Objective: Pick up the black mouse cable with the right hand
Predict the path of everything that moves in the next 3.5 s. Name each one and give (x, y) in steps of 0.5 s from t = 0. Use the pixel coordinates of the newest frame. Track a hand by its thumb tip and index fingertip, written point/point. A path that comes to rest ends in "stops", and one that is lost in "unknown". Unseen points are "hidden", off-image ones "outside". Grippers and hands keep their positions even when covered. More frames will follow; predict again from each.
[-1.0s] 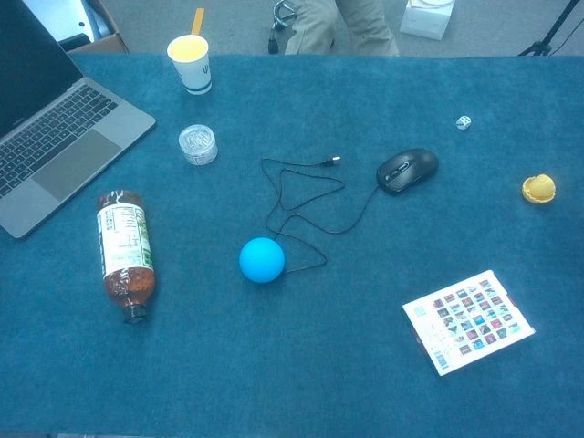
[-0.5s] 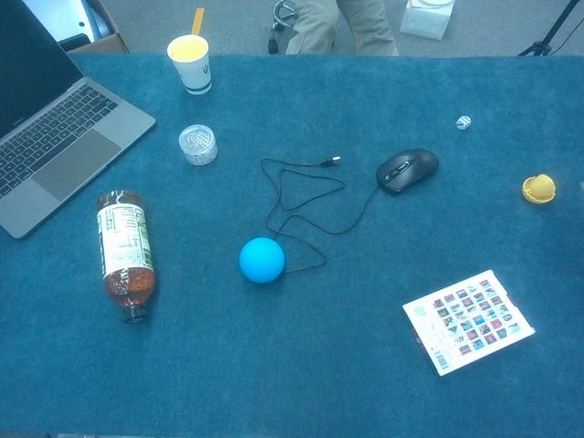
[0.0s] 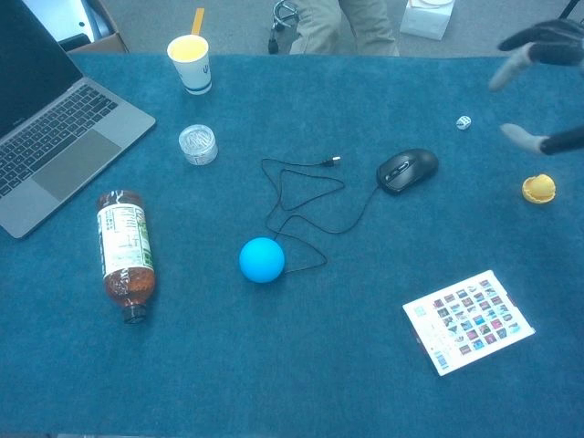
black mouse cable: (306, 206) (306, 206) (306, 206) (306, 206) (306, 206) (306, 208) (286, 191) (240, 163)
five-fingered robot hand: (505, 129)/(494, 87) (394, 119)/(382, 89) (352, 141)/(342, 116) (335, 162)/(328, 143) (332, 172)/(328, 159) (329, 169)/(328, 162) (302, 131)/(301, 124) (248, 81)/(248, 72)

